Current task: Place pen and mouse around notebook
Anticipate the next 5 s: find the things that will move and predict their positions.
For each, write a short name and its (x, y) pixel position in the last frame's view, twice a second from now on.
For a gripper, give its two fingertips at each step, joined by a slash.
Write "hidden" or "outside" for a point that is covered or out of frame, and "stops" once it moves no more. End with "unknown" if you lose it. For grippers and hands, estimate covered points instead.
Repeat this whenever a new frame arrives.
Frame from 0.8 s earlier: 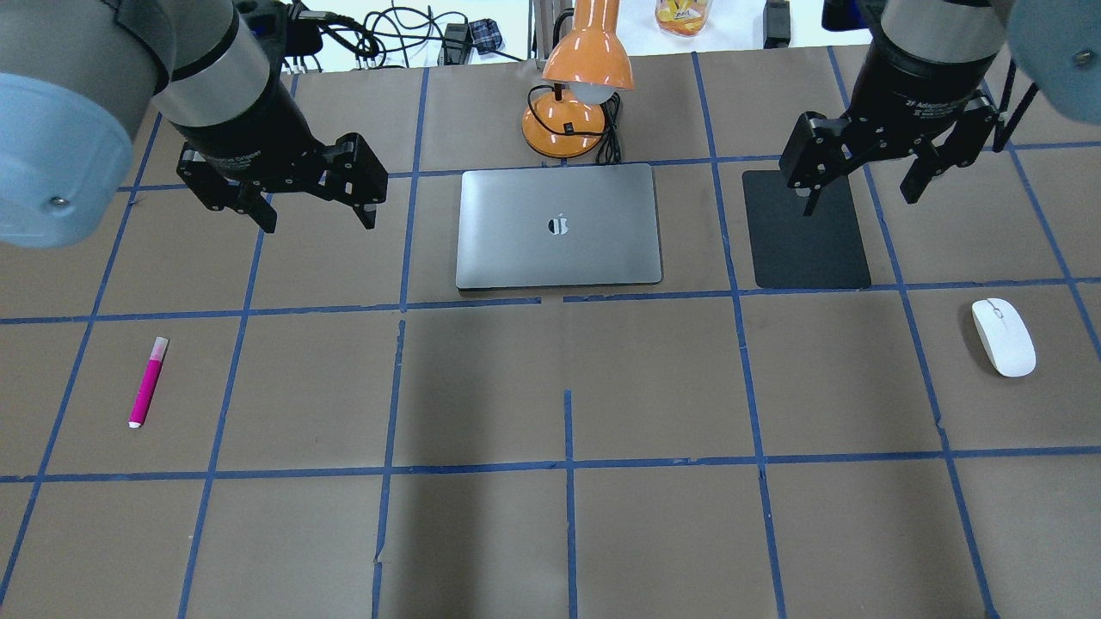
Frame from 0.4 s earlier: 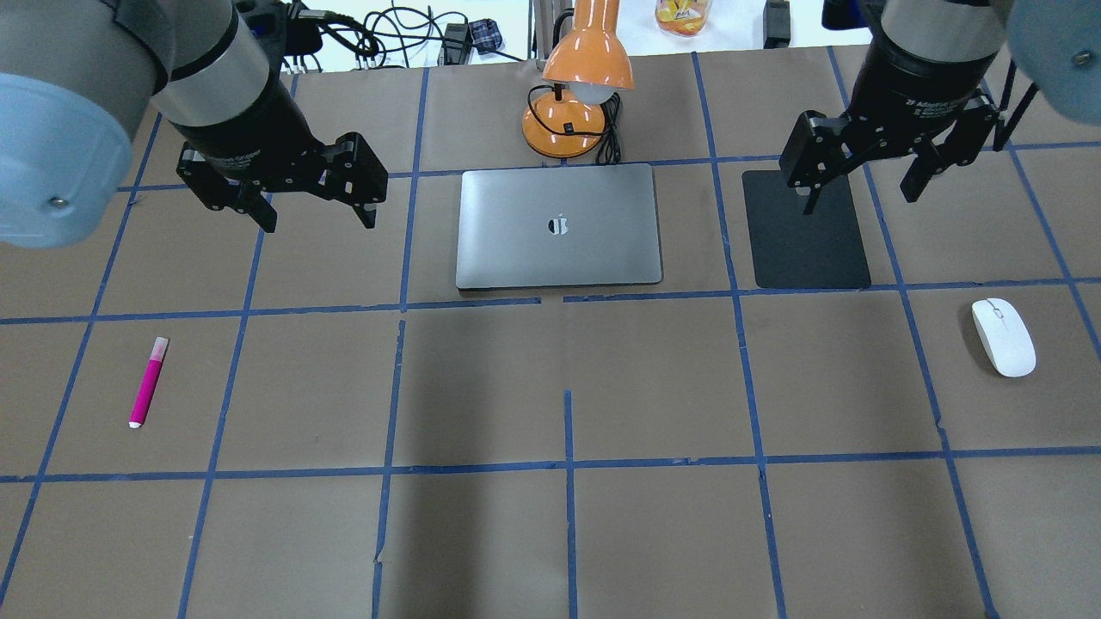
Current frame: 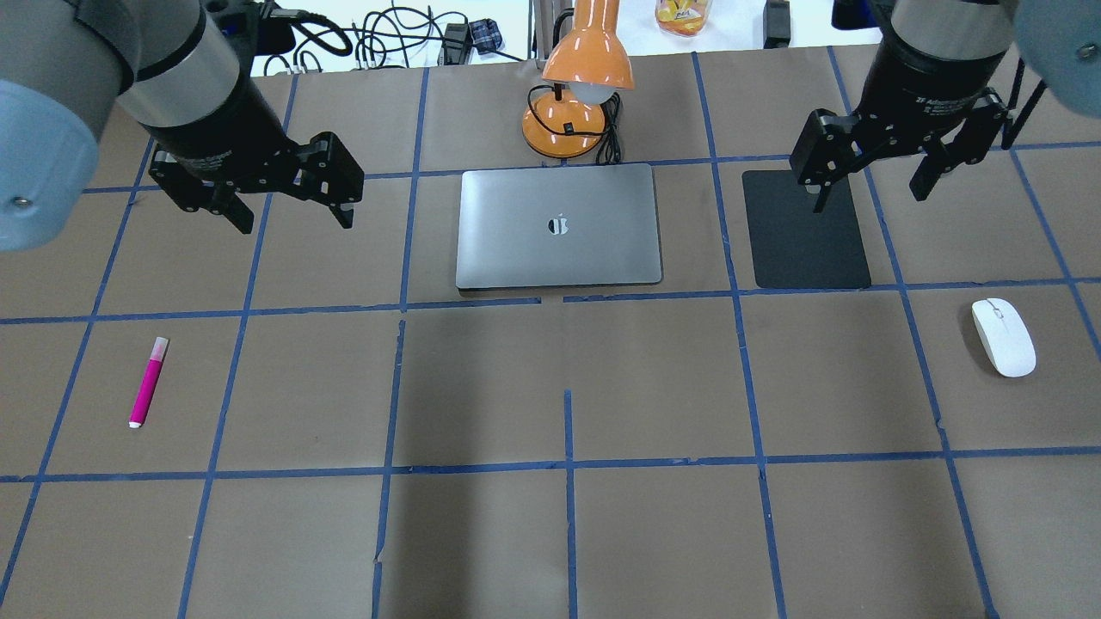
pink marker pen: (148, 382) (148, 382) (148, 382) (148, 382) (148, 382) (151, 383) (175, 378) (261, 355) (404, 338) (496, 340) (536, 361)
white computer mouse: (1003, 337) (1003, 337) (1003, 337) (1003, 337) (1003, 337) (1003, 337) (1003, 337) (1001, 337) (1010, 325) (983, 281) (896, 233)
robot's left gripper: (254, 227)/(345, 221) (140, 261)/(219, 256) (107, 325)/(170, 331) (113, 370)/(167, 381) (126, 378)/(171, 387) (149, 385)/(160, 386) (173, 381)/(184, 379) (256, 363)/(267, 357) (400, 339)/(408, 330) (496, 347)/(500, 336) (547, 373)/(549, 363)
robot's right gripper: (819, 206)/(913, 195) (936, 184)/(1032, 187) (1006, 220)/(1091, 218) (1004, 290)/(1079, 289) (985, 318)/(1052, 316) (971, 330)/(1034, 329) (969, 335)/(1032, 334) (971, 341)/(1016, 340) (980, 331)/(1021, 330) (951, 283)/(993, 281) (860, 223)/(900, 221)

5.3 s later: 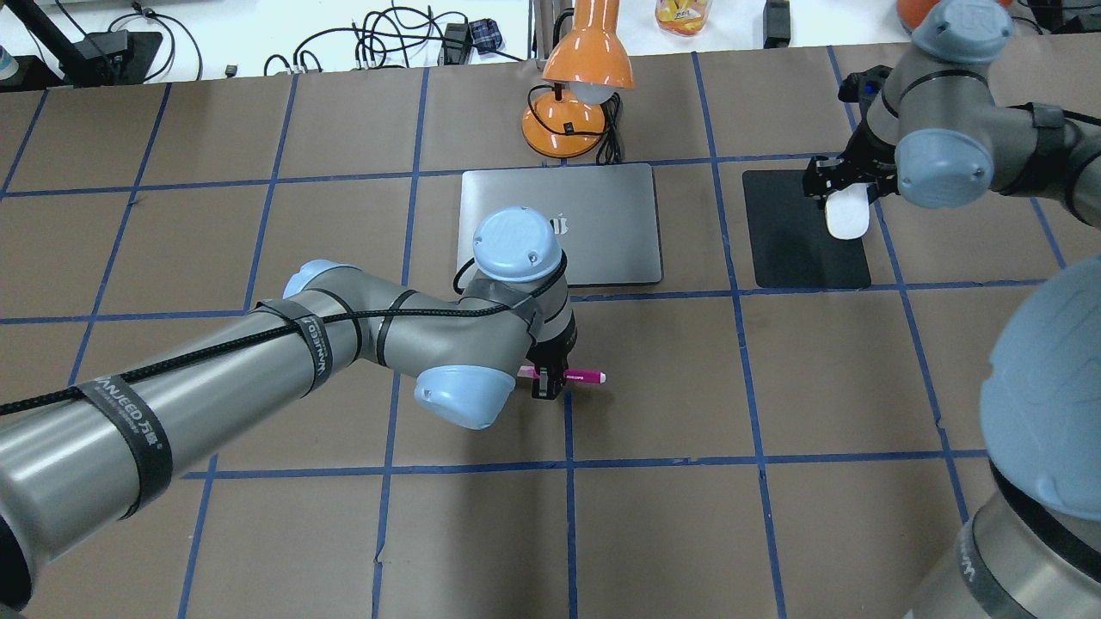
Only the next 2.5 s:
white computer mouse: (846, 205) (818, 209) (812, 215) stops
robot's left gripper: (559, 382)/(561, 371) (554, 387)/(559, 359) (512, 364)/(552, 314) (402, 314)/(479, 291) (293, 239)/(379, 236) (261, 210)/(349, 211)
robot's right gripper: (816, 206)/(855, 206) (792, 211)/(829, 213) (788, 217)/(826, 218) (785, 205)/(843, 207) (810, 187)/(878, 189) (818, 197)/(903, 197)

